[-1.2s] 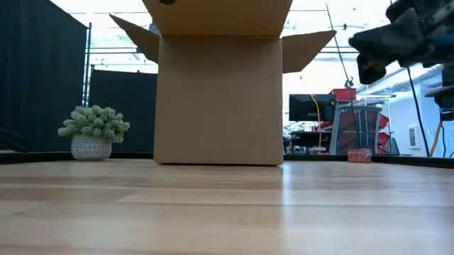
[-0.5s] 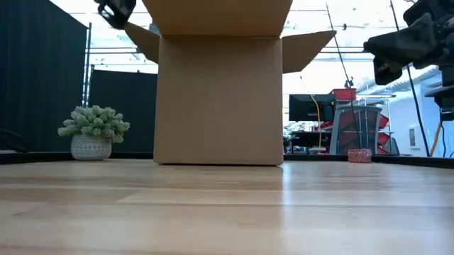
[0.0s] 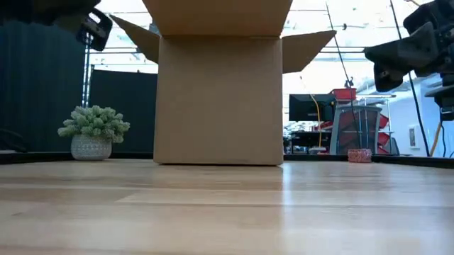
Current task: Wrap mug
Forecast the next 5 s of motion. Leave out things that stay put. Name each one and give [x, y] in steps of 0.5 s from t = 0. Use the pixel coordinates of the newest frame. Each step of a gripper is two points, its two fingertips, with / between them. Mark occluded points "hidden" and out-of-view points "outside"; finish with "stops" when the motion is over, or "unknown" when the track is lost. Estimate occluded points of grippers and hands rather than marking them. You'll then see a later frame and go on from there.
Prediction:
left gripper: [95, 1]/[98, 3] [45, 2]/[48, 6] [45, 3]/[48, 6] [72, 12]/[72, 17] [67, 8]/[68, 13] [75, 17]/[75, 22] [80, 23]/[79, 29] [84, 27]/[83, 33] [85, 28]/[84, 33] [86, 29]/[84, 35] [90, 35]/[88, 41]

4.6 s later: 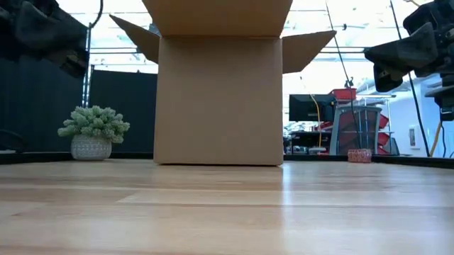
left gripper: [86, 30]/[84, 35] [91, 37]/[89, 42] stops

